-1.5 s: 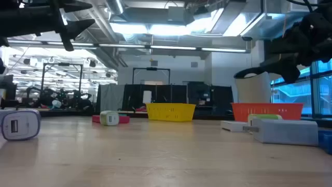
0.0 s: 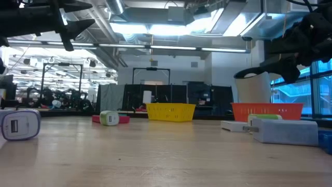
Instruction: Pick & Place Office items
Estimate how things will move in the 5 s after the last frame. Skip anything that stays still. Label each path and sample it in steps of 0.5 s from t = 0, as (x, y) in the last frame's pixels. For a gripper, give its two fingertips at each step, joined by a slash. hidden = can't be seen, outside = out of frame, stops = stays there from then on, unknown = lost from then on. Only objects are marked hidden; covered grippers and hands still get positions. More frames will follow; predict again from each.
robot's right gripper: (267, 53)/(261, 69) (267, 53)/(261, 69) (267, 53)/(261, 69) (267, 53)/(261, 69) (263, 59)/(258, 67) (259, 45)/(256, 60) (257, 43)/(259, 62) (258, 44)/(259, 62) (258, 27)/(255, 49) (260, 17)/(254, 41) (253, 24)/(247, 47)

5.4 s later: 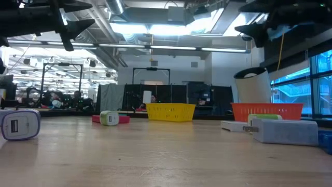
flat white charger: (234, 126) (234, 126) (234, 126) (234, 126) (234, 126) (227, 126) (224, 126) (221, 126) (220, 126) stops
robot's right gripper: (237, 12)/(233, 29) (220, 51)/(230, 62) (222, 72)/(237, 86) (236, 96)/(256, 107) (220, 95)/(247, 107) (212, 116)/(239, 128) (197, 98)/(214, 107) (213, 102)/(201, 99) (221, 107)/(202, 104) (229, 127)/(207, 123) (229, 133)/(211, 129)

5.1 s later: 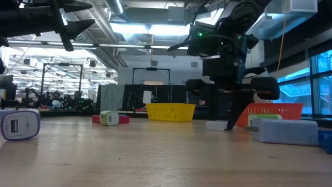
flat white charger: (218, 125) (196, 94) (168, 41) (164, 30) (167, 37) (168, 52) (170, 66) (171, 75) stops
robot's left gripper: (96, 21)/(93, 7) (96, 21)/(93, 7) (95, 21)/(93, 7) (94, 26)/(94, 13) (107, 42)/(110, 32) (135, 55)/(141, 45) (154, 74)/(160, 61) (164, 75)/(171, 60) (167, 83)/(174, 68) (168, 79)/(172, 71) (169, 77)/(171, 73)
robot's right gripper: (226, 132)/(213, 130) (201, 98)/(194, 95) (159, 25)/(161, 31) (161, 28)/(165, 35) (168, 41)/(173, 46) (171, 60)/(177, 62) (166, 70)/(171, 71) (169, 76)/(174, 77) stops

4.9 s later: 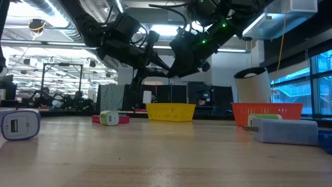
flat white charger: (170, 75) (165, 81) (161, 88) (161, 98) hidden hidden hidden hidden hidden hidden hidden
small teal item: hidden hidden hidden hidden hidden hidden hidden hidden (120, 113) (139, 68) (158, 25)
robot's left gripper: (169, 77)/(171, 73) (168, 78)/(170, 74) (159, 84)/(162, 82) (163, 99)/(165, 98) (160, 100)/(165, 98) (147, 82)/(153, 79) (116, 102)/(129, 101) (111, 119)/(124, 121) (113, 120)/(121, 120) (142, 72)/(148, 69) (160, 16)/(164, 12)
robot's right gripper: (168, 76)/(173, 77) (167, 72)/(173, 78) (182, 47)/(188, 57) (185, 46)/(192, 53) (186, 47)/(193, 54) (189, 52)/(196, 58) stops

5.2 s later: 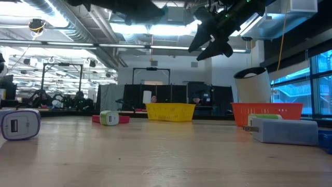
small teal item: (163, 10) (166, 58) (168, 91) (167, 95) hidden hidden hidden hidden hidden hidden hidden
green and white charger: (265, 124) (265, 124) (265, 124) (265, 124) (265, 124) (265, 124) (265, 124) (262, 124) (265, 123) (258, 104) (224, 39)
robot's left gripper: (160, 19)/(164, 16) (166, 71)/(170, 70) (163, 97)/(169, 97) (160, 99)/(166, 99) (160, 80)/(167, 79) (140, 53)/(146, 50) (132, 50)/(138, 46) stops
robot's right gripper: (189, 52)/(197, 60) (192, 39)/(200, 49) (193, 38)/(201, 48) (194, 40)/(202, 50) (210, 52)/(216, 62) (237, 71)/(226, 78) (262, 122)/(244, 120) (261, 128)/(248, 126) (265, 129)/(256, 127) (253, 106)/(248, 107) (209, 37)/(214, 39)

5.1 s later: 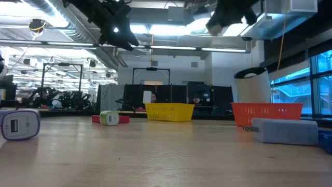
green and white charger: (217, 26) (216, 6) (248, 37) (254, 80) (264, 103) (264, 103) hidden hidden hidden hidden hidden
robot's right gripper: (209, 25)/(214, 28) (215, 3)/(217, 8) (242, 35)/(243, 38) (248, 79)/(250, 82) (257, 100)/(261, 103) (257, 100)/(262, 104) (252, 63)/(253, 74) (329, 57)/(306, 76) outside/(324, 87) outside/(322, 109) outside

